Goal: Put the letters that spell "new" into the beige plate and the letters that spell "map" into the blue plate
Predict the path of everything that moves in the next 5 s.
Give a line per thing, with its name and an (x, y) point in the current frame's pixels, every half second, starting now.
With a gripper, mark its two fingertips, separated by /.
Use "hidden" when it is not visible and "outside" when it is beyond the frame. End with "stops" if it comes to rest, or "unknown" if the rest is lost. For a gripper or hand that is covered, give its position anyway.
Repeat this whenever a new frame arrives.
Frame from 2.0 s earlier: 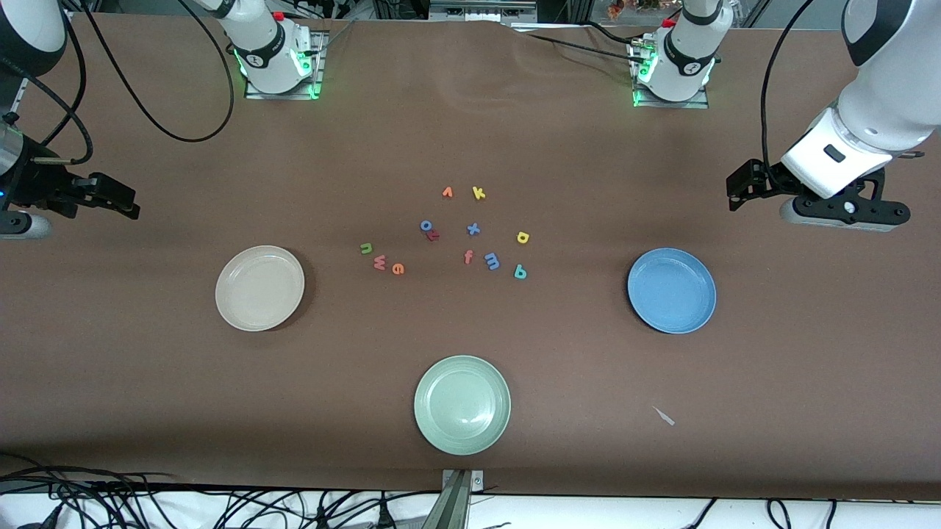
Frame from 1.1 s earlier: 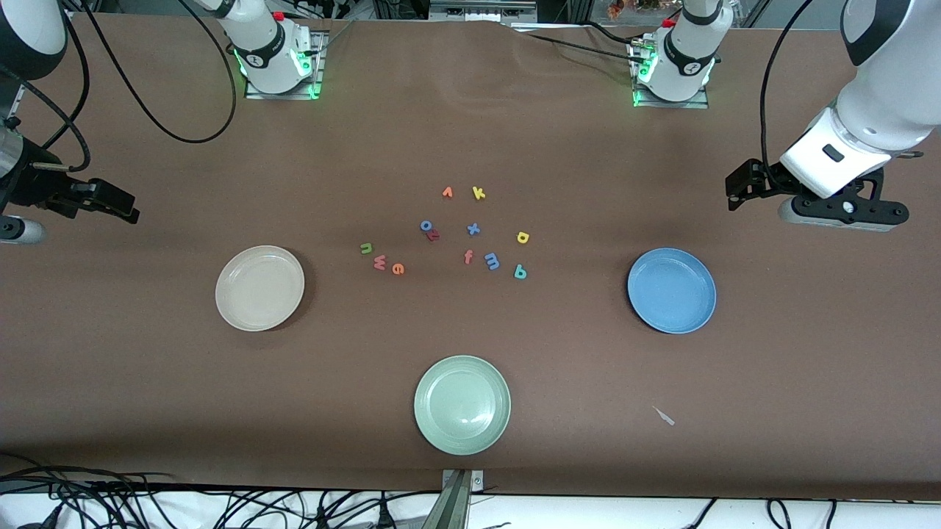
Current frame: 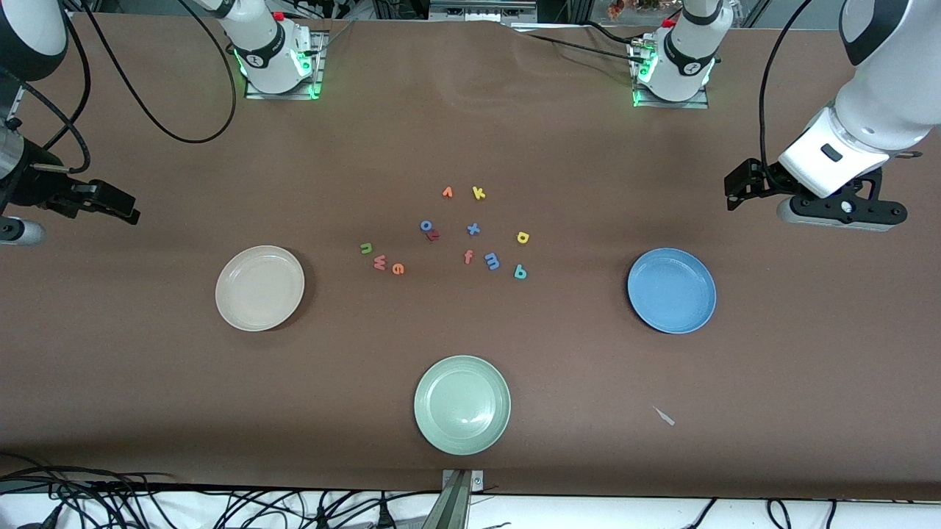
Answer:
robot's left gripper: (731, 204)/(790, 210) (719, 201)/(778, 209) (719, 201)/(777, 208) (700, 195)/(758, 206) (695, 190)/(754, 201) (679, 182)/(737, 195) (617, 226)/(663, 242) (543, 265)/(581, 273) (515, 265)/(550, 251) (495, 259)/(518, 246) (478, 259)/(500, 248)
robot's right gripper: (79, 213)/(135, 219) (73, 212)/(128, 219) (82, 218)/(136, 225) (161, 228)/(213, 230) (240, 249)/(288, 250) (299, 264)/(342, 267) (334, 255)/(371, 259) (338, 244)/(374, 248) (338, 243)/(374, 246) (342, 244)/(375, 246) (352, 247)/(368, 248)

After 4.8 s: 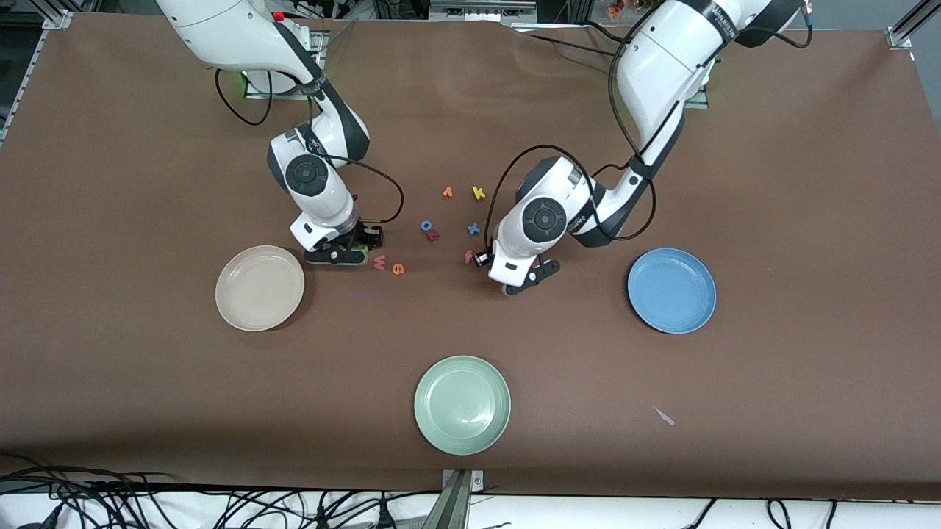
green letter n: (366, 248) (366, 248) (311, 257) hidden (254, 284) (254, 284) (254, 284) (254, 284) (254, 284) hidden hidden
pink letter w: (379, 263) (379, 263) (379, 263) (379, 263) (379, 263) (379, 263) (379, 263) (378, 263) (361, 266) (273, 271) (280, 277)
robot's left gripper: (482, 259)/(504, 247) (481, 259)/(502, 249) (495, 262)/(504, 257) (552, 255)/(564, 252) (634, 269)/(645, 270) (631, 266)/(653, 274) (570, 261)/(604, 280) (513, 266)/(549, 280) (506, 268)/(537, 280) (513, 269)/(526, 274) (525, 272)/(536, 276)
robot's right gripper: (348, 247)/(370, 248) (353, 248)/(366, 248) (303, 259)/(317, 258) (252, 267)/(270, 264) (296, 258)/(324, 259) (358, 253)/(384, 256) (366, 256)/(391, 258) (370, 260)/(387, 261) (359, 269)/(370, 269) (267, 274)/(279, 273) (255, 270)/(274, 268)

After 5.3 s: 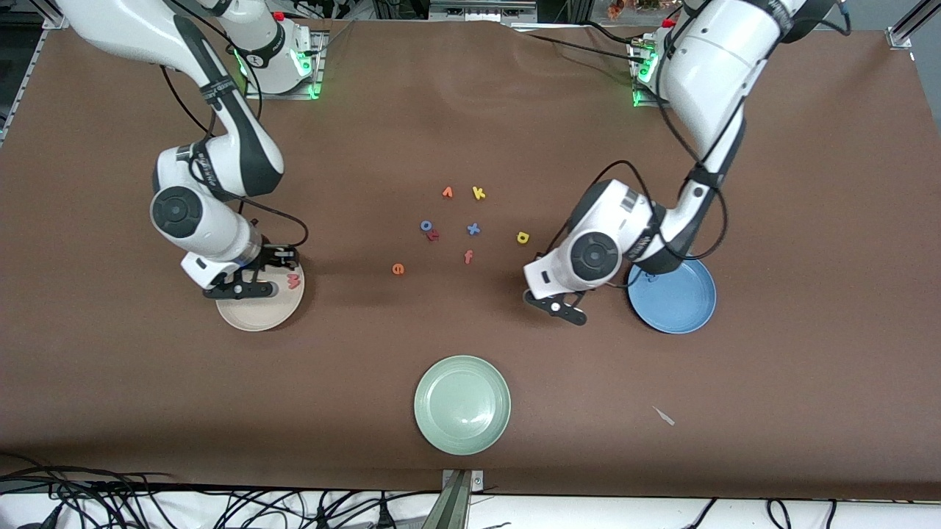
orange letter e: (398, 269) (398, 269) (398, 269) (398, 269) (390, 270) (348, 275) (306, 281) (269, 285) stops
robot's left gripper: (553, 271)/(565, 276) (627, 285)/(637, 293) (648, 299)/(663, 312) (581, 269)/(616, 286) (524, 251)/(561, 253) (507, 231)/(544, 235) (510, 228)/(541, 238) (516, 229)/(535, 236) (521, 231)/(530, 235) (541, 239)/(551, 243) (620, 258)/(630, 264)
robot's right gripper: (264, 268)/(292, 267) (350, 265)/(379, 268) (382, 267)/(410, 271) (388, 269)/(409, 272) (383, 275)/(395, 277) (286, 279)/(300, 278) (248, 270)/(263, 269) (243, 270)/(271, 268) (233, 275)/(268, 274) (161, 242)/(211, 245) (120, 220)/(174, 223)

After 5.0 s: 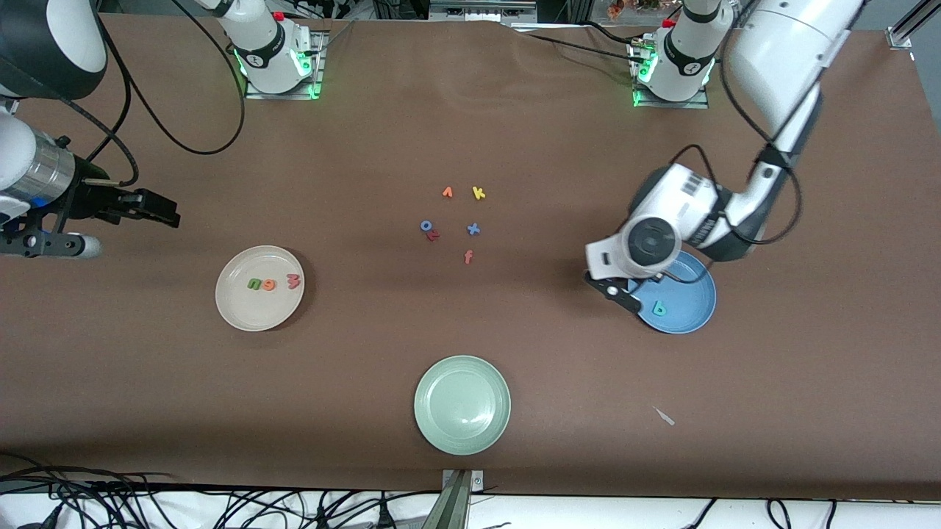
robot's left gripper: (626, 260)/(635, 266) (680, 269)/(695, 281) (634, 243)/(672, 265) (650, 219)/(703, 228) (731, 198)/(788, 198) (752, 202)/(808, 198) (754, 201)/(812, 199) (755, 195)/(813, 194) stops

